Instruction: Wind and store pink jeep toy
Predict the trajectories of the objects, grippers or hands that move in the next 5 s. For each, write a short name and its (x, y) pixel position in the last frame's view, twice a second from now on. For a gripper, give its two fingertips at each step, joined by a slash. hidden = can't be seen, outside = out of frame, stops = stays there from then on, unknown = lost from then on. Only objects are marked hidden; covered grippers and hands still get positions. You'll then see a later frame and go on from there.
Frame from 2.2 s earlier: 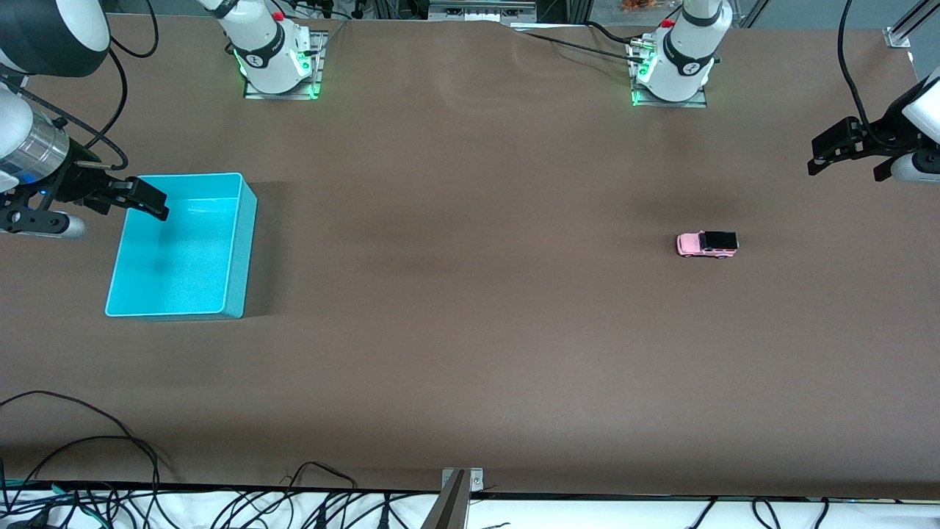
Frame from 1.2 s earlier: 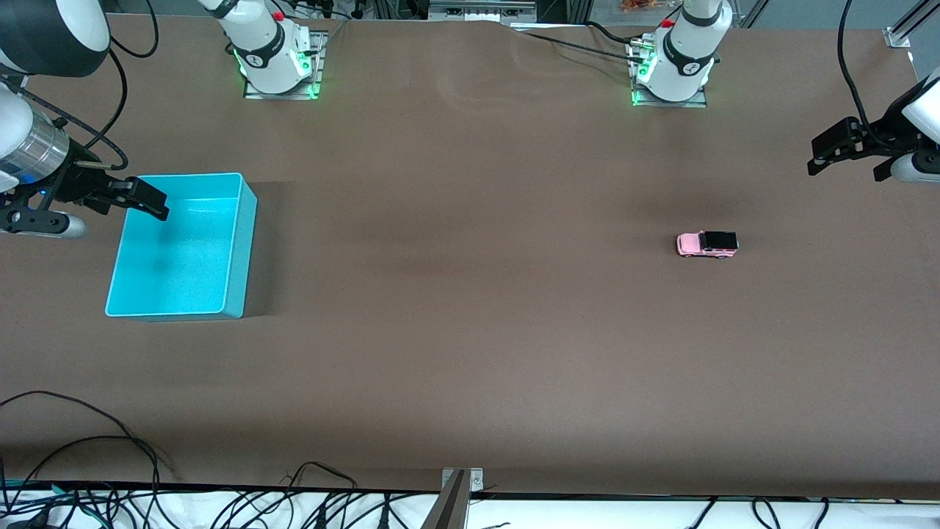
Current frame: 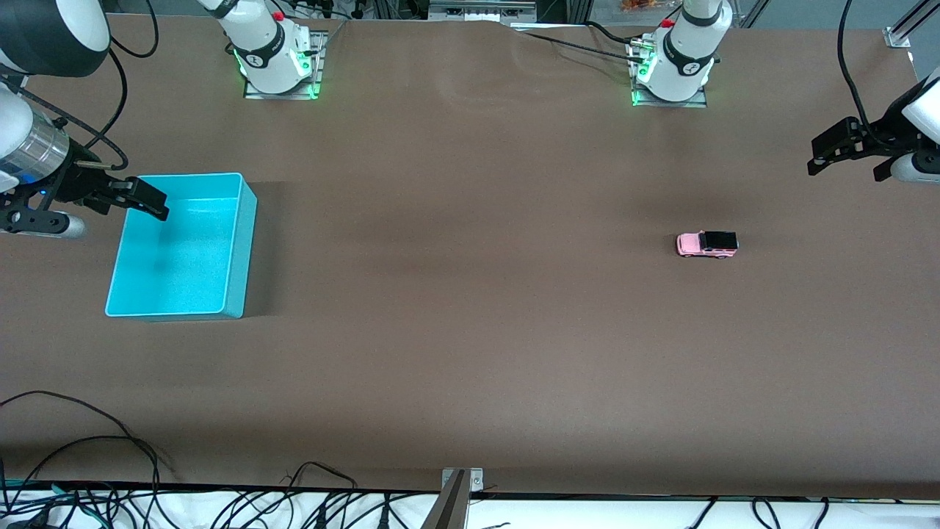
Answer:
robot's left gripper: (813, 167)/(874, 172) (813, 167)/(874, 172) (813, 167)/(874, 172) (813, 167)/(874, 172) (813, 167)/(874, 172) (805, 166)/(865, 172) (787, 172)/(842, 178) (770, 194)/(819, 198) (755, 197)/(803, 201) (748, 190)/(795, 198) (734, 185)/(775, 200)

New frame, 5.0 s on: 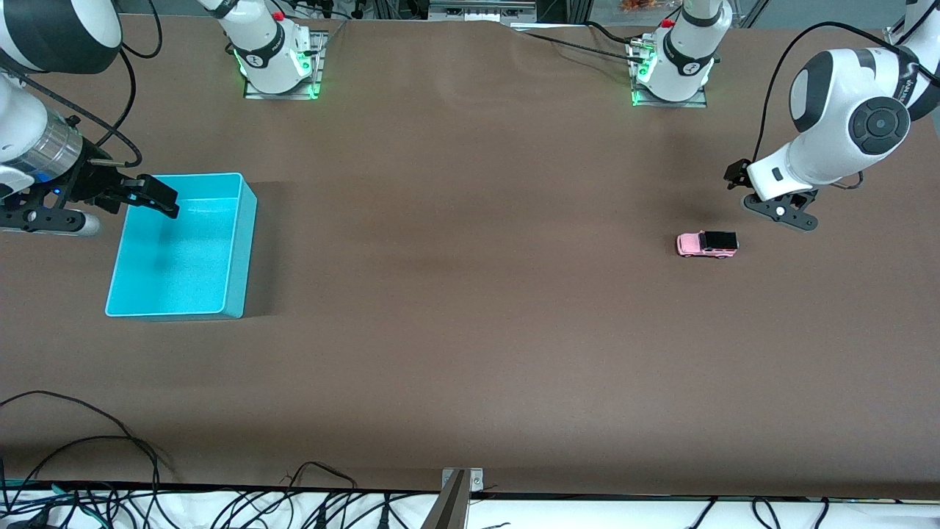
pink toy jeep: (707, 244) (707, 244) (707, 244) (707, 244) (707, 244) (707, 246) (702, 250) (695, 256) (687, 254) (680, 253) (707, 251)
robot's left gripper: (734, 185)/(775, 200) (727, 195)/(760, 221) (732, 204)/(753, 238) (727, 221)/(737, 257) (717, 223)/(725, 259) (714, 228)/(720, 258) (717, 239)/(720, 258) (702, 244)/(707, 263) (684, 241)/(689, 260) (687, 241)/(691, 260) (710, 241)/(715, 260)

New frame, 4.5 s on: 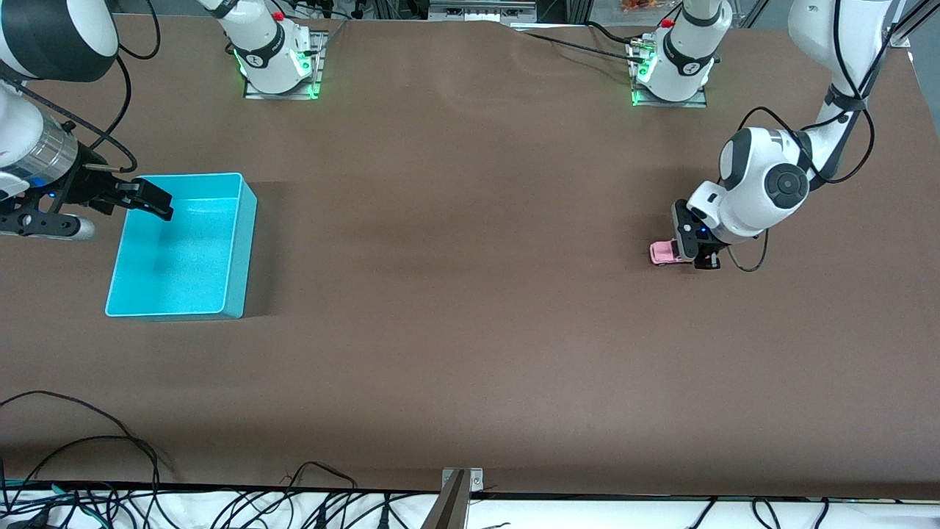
pink toy jeep: (680, 253) (707, 251) (735, 249) (758, 245) (766, 245) (774, 244) (780, 244) (780, 244) (780, 244) (772, 244) (728, 242)
robot's left gripper: (687, 241)/(691, 260) (710, 241)/(715, 260) (745, 238)/(751, 256) (766, 235)/(771, 253) (773, 234)/(777, 253) (785, 234)/(789, 252) (790, 234)/(795, 252) (790, 234)/(795, 252) (791, 234)/(795, 253) (786, 231)/(791, 258) (789, 230)/(795, 265)

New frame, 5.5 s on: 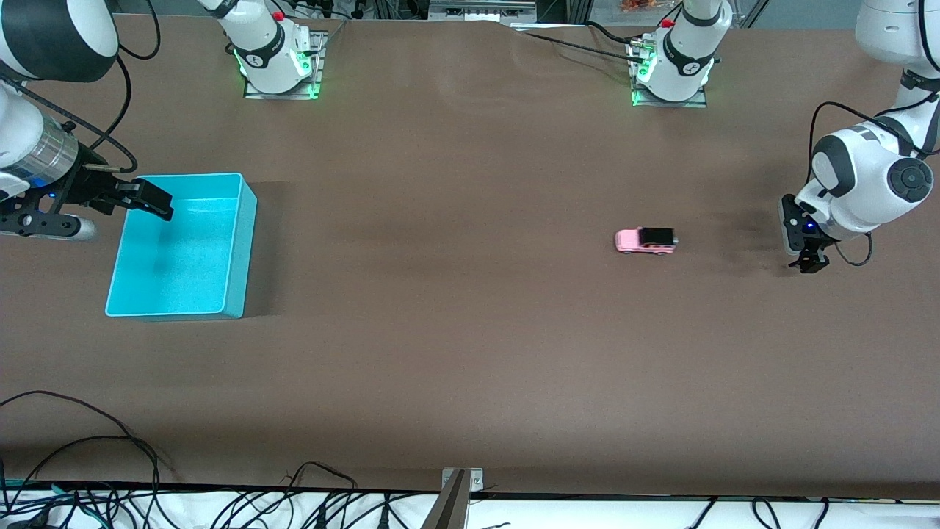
pink toy jeep: (646, 240) (511, 235) (381, 231) (280, 225) stops
robot's left gripper: (789, 230)/(796, 265) (822, 232)/(834, 268) (838, 221)/(854, 258) (837, 221)/(856, 257) (855, 219)/(882, 254) (866, 203)/(906, 237) (860, 192)/(905, 227) (878, 178)/(927, 216) (848, 153)/(912, 182) (802, 165)/(866, 172) (814, 185)/(873, 187)
robot's right gripper: (115, 210)/(168, 215) (115, 210)/(168, 215) (115, 210)/(168, 215) (117, 210)/(170, 215) (136, 216)/(189, 218) (166, 227)/(207, 195) (211, 233)/(232, 193) (253, 233)/(265, 195) (275, 243)/(281, 206) (283, 238)/(286, 213) (280, 238)/(282, 218)

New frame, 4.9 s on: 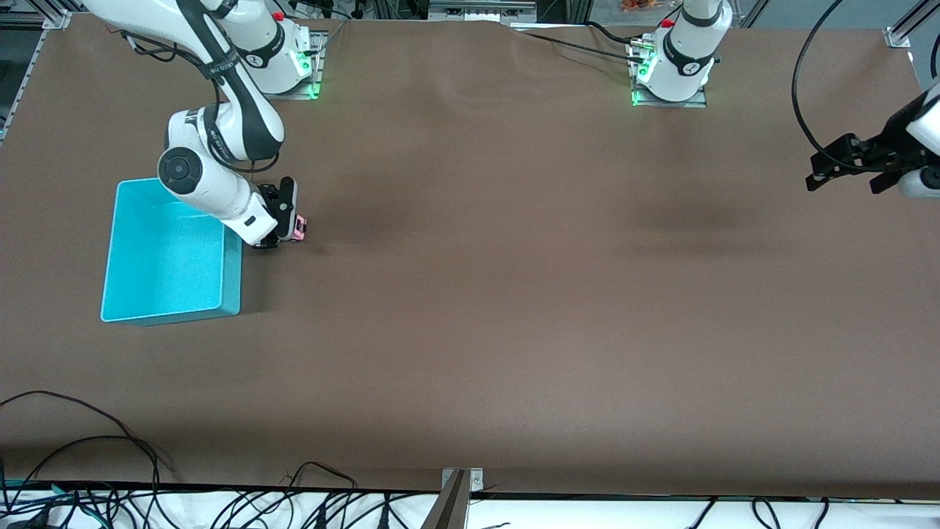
pink toy jeep: (279, 228) (242, 225) (190, 215) (178, 213) (184, 217) stops
robot's left gripper: (811, 182)/(871, 185) (808, 187)/(867, 190) (808, 187)/(866, 190) (806, 188)/(864, 191) (805, 187)/(863, 191) (801, 187)/(859, 191) (798, 189)/(856, 193) (798, 189)/(856, 193) (798, 189)/(855, 193) (792, 189)/(850, 193) (789, 189)/(847, 194)
robot's right gripper: (282, 238)/(284, 218) (247, 239)/(249, 215) (182, 227)/(182, 204) (179, 223)/(178, 202) (191, 230)/(189, 210) (187, 245)/(186, 208) (160, 270)/(170, 226) (123, 268)/(162, 233) (119, 243)/(171, 239) (109, 222)/(163, 225) (103, 185)/(157, 188)

